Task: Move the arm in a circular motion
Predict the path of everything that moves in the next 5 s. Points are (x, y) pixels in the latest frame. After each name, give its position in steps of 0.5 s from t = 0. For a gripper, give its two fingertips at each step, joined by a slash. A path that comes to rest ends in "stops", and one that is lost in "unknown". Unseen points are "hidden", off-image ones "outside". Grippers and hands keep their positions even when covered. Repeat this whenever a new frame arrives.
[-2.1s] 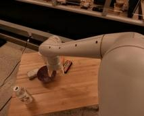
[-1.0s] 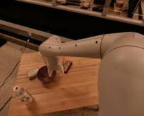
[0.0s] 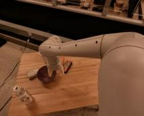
robot's right gripper: (50, 76)/(64, 75) (50, 76)/(64, 75) (50, 76)/(64, 75) (50, 76)/(64, 75) (52, 75)/(66, 74) (54, 68)/(67, 66) (44, 65)/(56, 62) (35, 72)/(49, 68) (45, 74)/(60, 71) (59, 64)/(72, 63) (46, 62)/(58, 60)

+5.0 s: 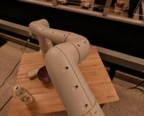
robot's right gripper: (46, 62)/(58, 60) (40, 66)/(53, 63) (36, 74)/(51, 70) (48, 73)/(63, 70) (56, 66)/(70, 63) (45, 65)/(58, 62) (35, 72)/(49, 67) (42, 83)/(58, 79) (63, 77)/(78, 76) (66, 65)/(79, 63) (51, 63)/(63, 60)

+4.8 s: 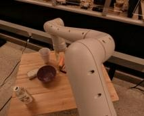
robot's right gripper: (58, 62)/(70, 60) (42, 67)/(55, 64) (38, 77)/(52, 72) (49, 83)/(64, 80) (63, 73)/(77, 72) (57, 65)/(70, 62) (43, 65)/(56, 62) (39, 72)/(53, 69) (52, 73)/(66, 70) (56, 66)/(69, 62) (46, 66)/(58, 62)

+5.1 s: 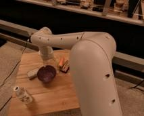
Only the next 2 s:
robot's right gripper: (44, 68)/(56, 64) (41, 75)/(54, 70) (53, 74)/(67, 69) (56, 67)/(68, 62) (47, 68)/(58, 63)

